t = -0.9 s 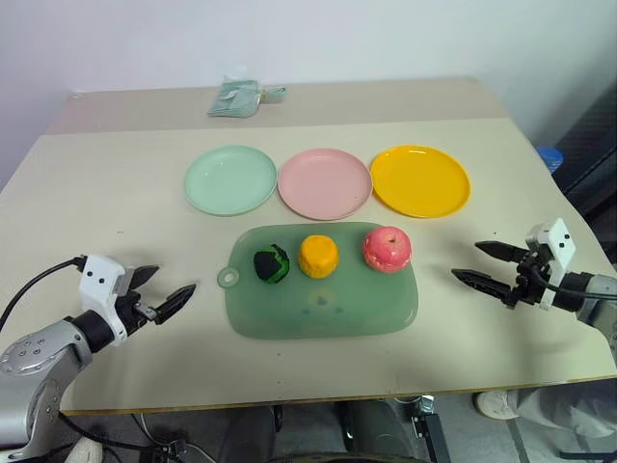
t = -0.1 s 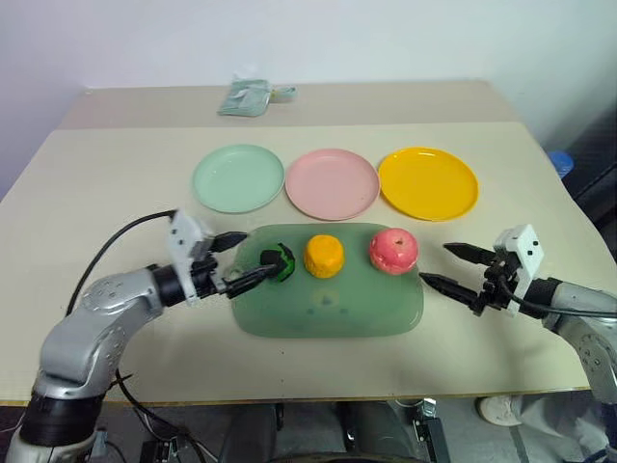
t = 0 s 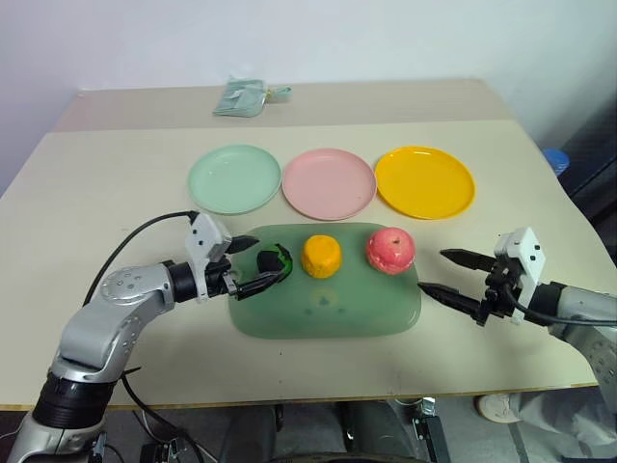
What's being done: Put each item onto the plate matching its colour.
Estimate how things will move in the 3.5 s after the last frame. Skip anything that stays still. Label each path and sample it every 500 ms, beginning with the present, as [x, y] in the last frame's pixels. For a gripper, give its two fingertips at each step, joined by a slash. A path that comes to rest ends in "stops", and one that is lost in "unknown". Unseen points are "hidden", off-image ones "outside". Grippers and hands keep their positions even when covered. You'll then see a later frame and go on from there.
green and black toy fruit: [275, 263] [269, 249] [241, 197] [231, 180] stops
yellow toy fruit: [321, 256] [321, 256] [321, 256] [321, 256] [323, 249] [395, 178] [416, 177] [416, 180]
pink apple: [390, 250] [390, 250] [390, 250] [390, 250] [390, 250] [390, 250] [390, 250] [383, 237]
left gripper: [259, 240]/[283, 273] [273, 239]/[281, 258] [240, 190]/[252, 203] [232, 220]/[252, 250] [246, 266]/[269, 306] [256, 268]/[280, 307] stops
right gripper: [440, 252]/[416, 284] [418, 247]/[396, 287] [390, 231]/[366, 270] [342, 230]/[319, 270] [329, 229]/[310, 259] [397, 168]/[381, 183] [410, 182]/[387, 212] [399, 213]/[376, 242]

